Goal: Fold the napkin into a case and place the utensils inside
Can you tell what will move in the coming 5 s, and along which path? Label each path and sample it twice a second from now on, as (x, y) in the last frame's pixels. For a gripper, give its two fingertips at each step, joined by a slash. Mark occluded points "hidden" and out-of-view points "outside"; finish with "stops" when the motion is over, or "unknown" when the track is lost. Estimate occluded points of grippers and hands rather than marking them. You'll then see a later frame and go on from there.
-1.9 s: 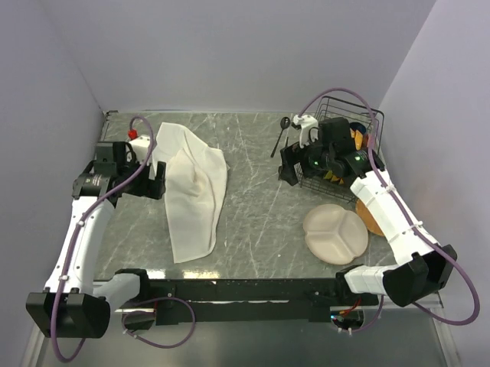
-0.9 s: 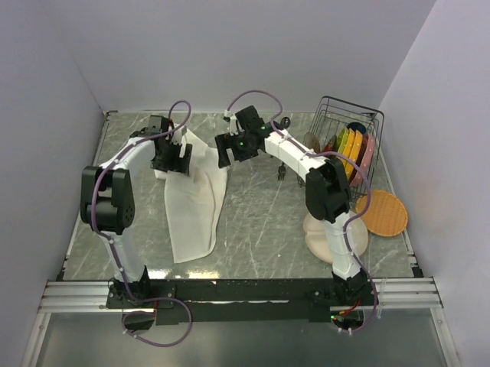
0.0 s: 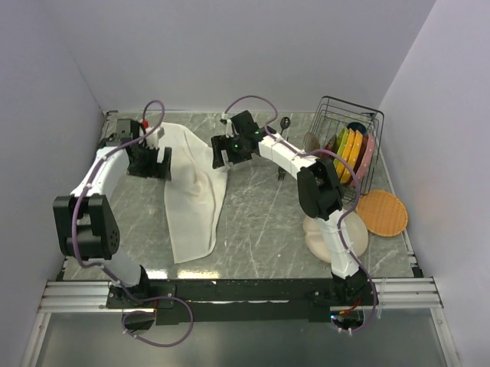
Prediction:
white cloth napkin: (191, 187) (191, 187) (191, 191) (197, 216) (198, 217) (198, 217) (198, 216) (182, 215) (180, 217) stops
robot's left gripper: (148, 177)/(171, 179) (174, 157)/(193, 159) (154, 185)/(154, 185) (132, 215)/(155, 221) (163, 141)/(180, 144) (188, 152)/(199, 155) (192, 152)/(192, 152) (141, 153)/(141, 153) (136, 167)/(136, 167) stops
robot's right gripper: (214, 167)/(232, 163) (212, 161)/(229, 158) (232, 171)/(232, 171) (255, 206)/(255, 206) (256, 200)/(256, 200) (259, 199)/(259, 199) (261, 196)/(261, 196) (227, 196)/(238, 189) (235, 172)/(245, 170) (216, 178)/(226, 175) (216, 180)/(225, 176)

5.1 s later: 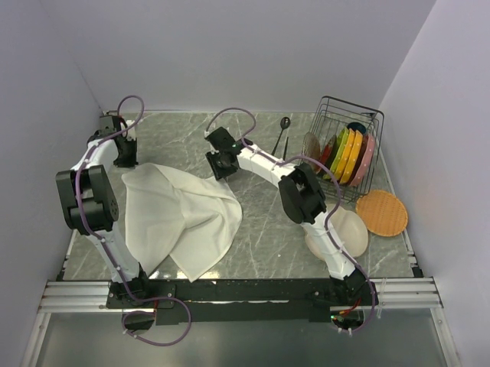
white cloth napkin: (179, 218) (179, 216) (181, 185) (180, 176) (179, 167) (181, 175) (194, 193) (197, 193) stops
robot's left gripper: (134, 167)/(134, 167) (134, 158)/(134, 158) (133, 138)/(133, 138) (94, 79)/(94, 79) (62, 86)/(62, 86) (74, 83)/(74, 83) (127, 126)/(127, 126) (140, 132)/(140, 132) (138, 136)/(138, 136) (131, 143)/(145, 140) (125, 129)/(141, 126)
robot's right gripper: (216, 180)/(222, 177) (225, 172)/(225, 172) (240, 124)/(240, 124) (272, 69)/(272, 69) (286, 77)/(286, 77) (264, 89)/(264, 89) (249, 125)/(249, 125) (254, 130)/(254, 130) (255, 130)/(255, 130) (248, 129)/(257, 128) (246, 125)/(263, 123)

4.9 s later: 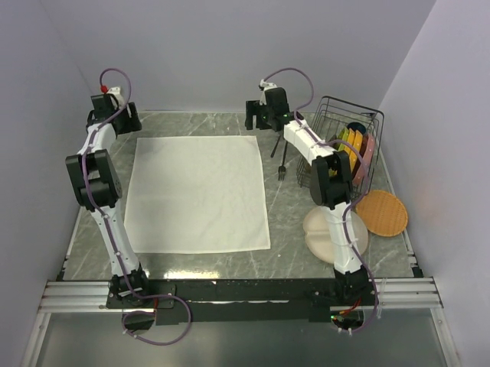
white cloth napkin: (198, 196) (198, 196) (198, 196) (198, 196) (199, 200) (200, 205) (199, 208) (198, 211) stops
robot's left gripper: (125, 129)/(141, 126) (131, 140)/(144, 136) (137, 140)/(142, 139) (151, 142)/(151, 142) (153, 142)/(153, 142) (150, 188)/(150, 188) (134, 212)/(134, 212) (134, 208)/(134, 208) (134, 204)/(134, 204) (134, 203)/(134, 203) (131, 198)/(131, 198)
robot's right gripper: (246, 125)/(264, 123) (244, 134)/(261, 135) (243, 140)/(260, 143) (244, 142)/(261, 145) (246, 136)/(263, 138) (252, 147)/(270, 147) (265, 164)/(280, 164) (265, 181)/(276, 181) (260, 187)/(272, 186) (261, 186)/(264, 186) (267, 186)/(267, 186)

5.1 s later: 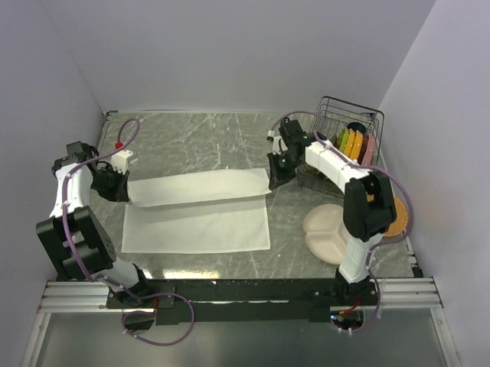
white cloth napkin: (198, 213) (197, 218) (197, 218) (197, 218) (198, 219) (199, 200) (199, 192) stops
robot's left gripper: (128, 199)/(128, 199) (123, 223)/(123, 223) (118, 229)/(118, 229) (118, 222)/(128, 222) (144, 211)/(150, 211) (144, 185)/(150, 185) (128, 207)/(138, 205) (132, 216)/(138, 214) (134, 219)/(138, 218) (134, 219)/(136, 218) (134, 217)/(134, 217)
robot's right gripper: (270, 188)/(270, 188) (272, 226)/(272, 226) (268, 233)/(268, 233) (268, 231)/(268, 231) (264, 228)/(264, 228) (264, 197)/(264, 197) (264, 198)/(264, 198) (264, 199)/(264, 199) stops

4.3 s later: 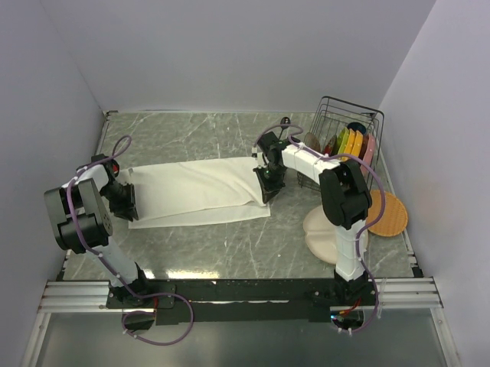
robot's left gripper: (132, 219)/(137, 218) (135, 218)/(135, 218) (132, 214)/(132, 214) (134, 215)/(137, 214) (139, 215)/(139, 215) (131, 214)/(131, 214) (125, 217)/(125, 217) (127, 221)/(127, 221) (128, 223)/(128, 223) (125, 220)/(125, 220) (127, 224)/(127, 224)

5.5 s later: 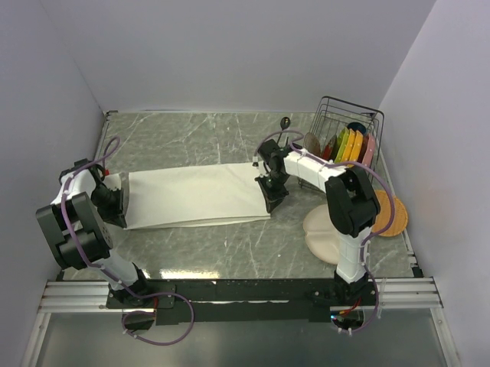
robot's left gripper: (125, 226)/(125, 226) (125, 226)/(125, 226) (122, 229)/(132, 226) (85, 147)/(113, 148) (130, 150)/(148, 148) (188, 171)/(195, 159) (178, 170)/(183, 156) (139, 173)/(145, 160) (154, 157)/(164, 149) (154, 176)/(164, 162) (149, 177)/(159, 162)
robot's right gripper: (269, 211)/(269, 211) (268, 213)/(268, 213) (264, 213)/(271, 211) (242, 155)/(261, 146) (217, 135)/(235, 128) (206, 169)/(220, 174) (211, 169)/(221, 178) (211, 170)/(221, 179) (186, 159)/(196, 169) (167, 167)/(177, 178) (189, 159)/(197, 172)

